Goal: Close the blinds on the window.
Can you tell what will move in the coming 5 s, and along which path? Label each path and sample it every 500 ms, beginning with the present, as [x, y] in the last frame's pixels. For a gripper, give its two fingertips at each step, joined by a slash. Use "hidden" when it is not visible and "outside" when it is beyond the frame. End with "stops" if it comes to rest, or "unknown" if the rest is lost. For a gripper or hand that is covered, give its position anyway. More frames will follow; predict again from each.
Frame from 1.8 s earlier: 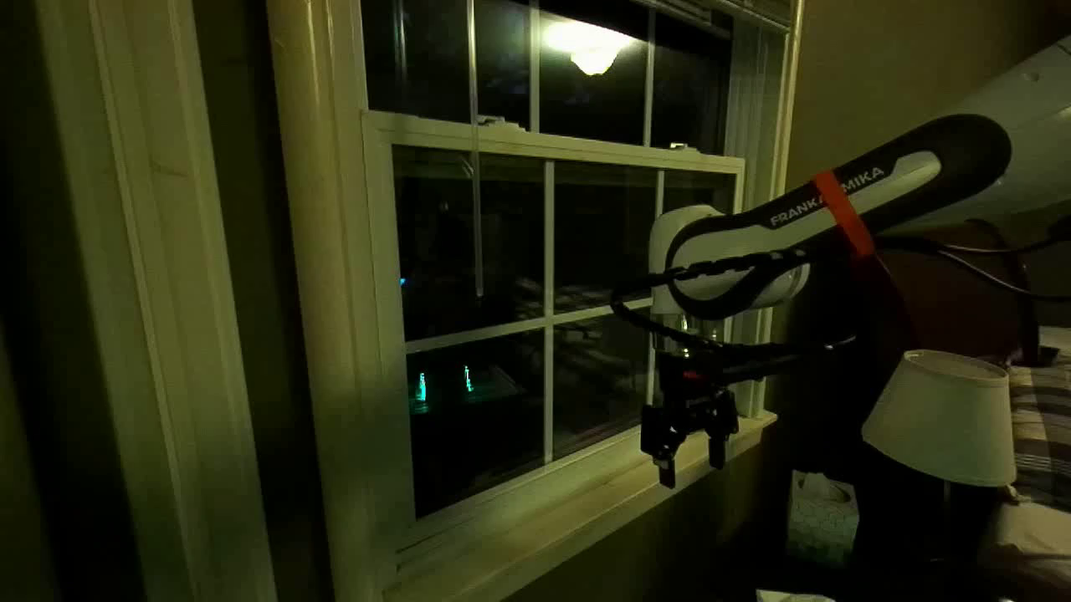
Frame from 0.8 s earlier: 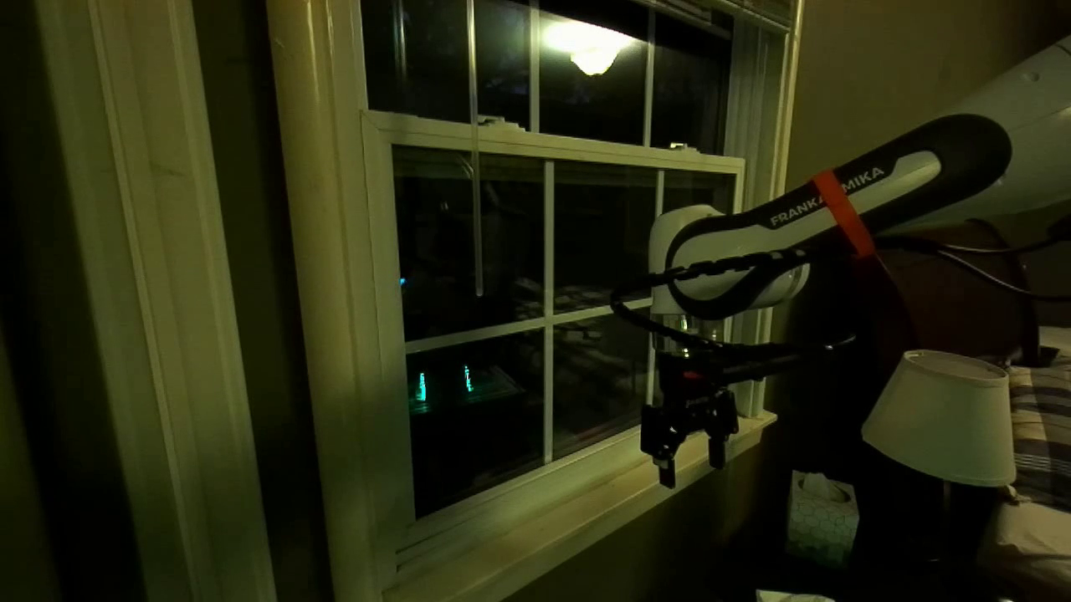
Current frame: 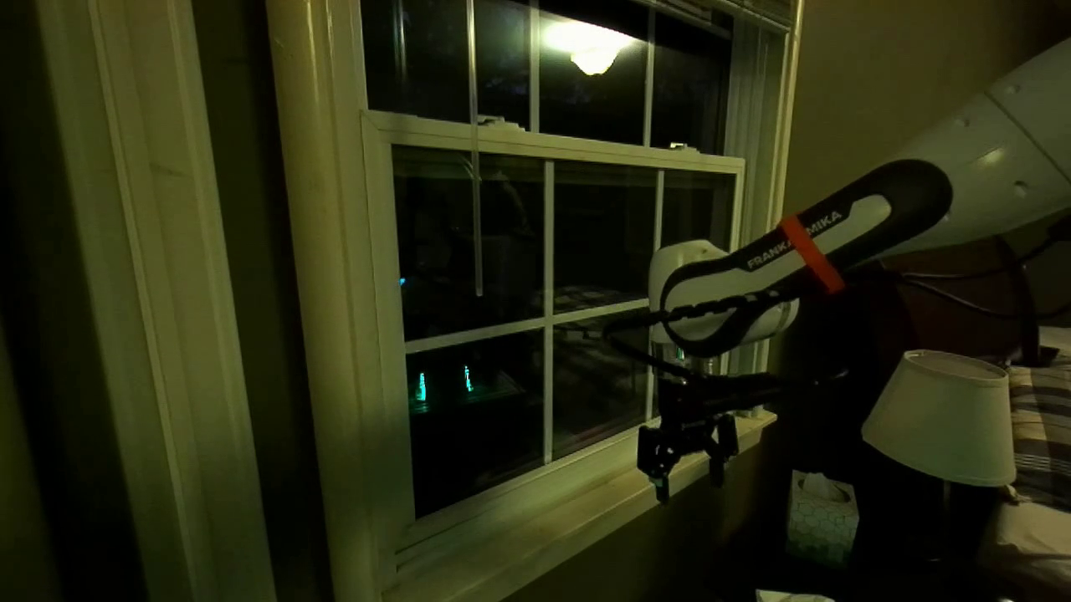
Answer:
gripper: [716, 486]/[666, 501] [742, 528]/[694, 545] [771, 478]/[723, 489] [775, 443]/[729, 451] [756, 425]/[713, 432] [761, 413]/[720, 417] [746, 410]/[726, 412] [740, 416]/[722, 418] [736, 420]/[726, 421] [732, 428]/[731, 428] [685, 445]/[684, 445]

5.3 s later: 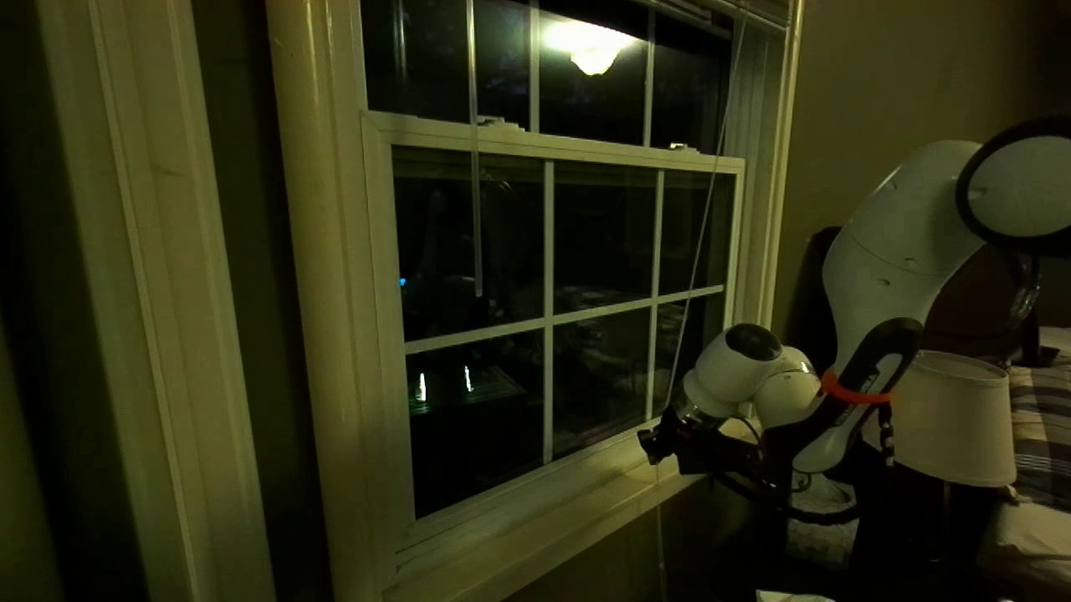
white slatted blinds: [711, 8] [711, 8] [711, 7] [682, 14] [611, 30] [583, 49] [573, 81] [568, 121] [565, 156] [564, 177] [564, 195]
white pull cord: [684, 309] [659, 312] [651, 315] [653, 311] [654, 305] [657, 303] [676, 300] [707, 297] [722, 295] [722, 293] [725, 284]
gripper: [652, 460]/[651, 460] [603, 485]/[603, 486] [597, 514]/[596, 515] [596, 477]/[596, 477] [623, 390]/[623, 389] [633, 340]/[633, 340] [668, 270]/[668, 269] [709, 201]/[709, 200] [728, 153]/[728, 152] [733, 130]/[733, 129] [751, 131]/[750, 131]

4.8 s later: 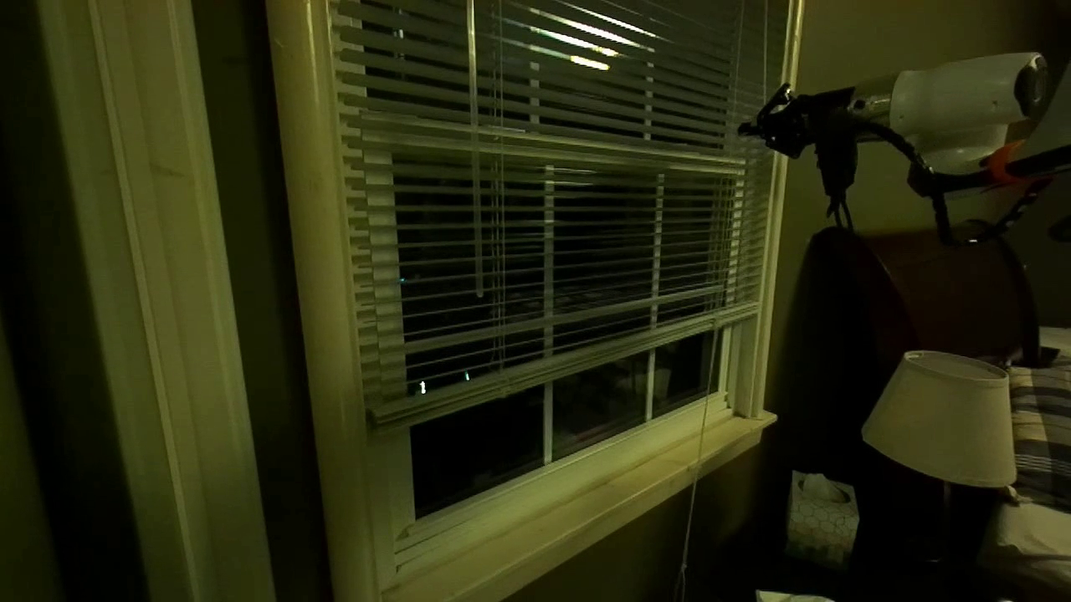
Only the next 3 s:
white slatted blinds: [564, 186] [563, 208] [563, 230] [562, 251] stops
white pull cord: [723, 291] [729, 273] [735, 254] [741, 238] [731, 246] [724, 252] [721, 254]
gripper: [741, 133]/[741, 132] [771, 127]/[771, 127] [797, 123]/[796, 122] [786, 166]/[768, 153] [766, 236]/[730, 216] [740, 310]/[701, 294] [756, 337]/[713, 326]

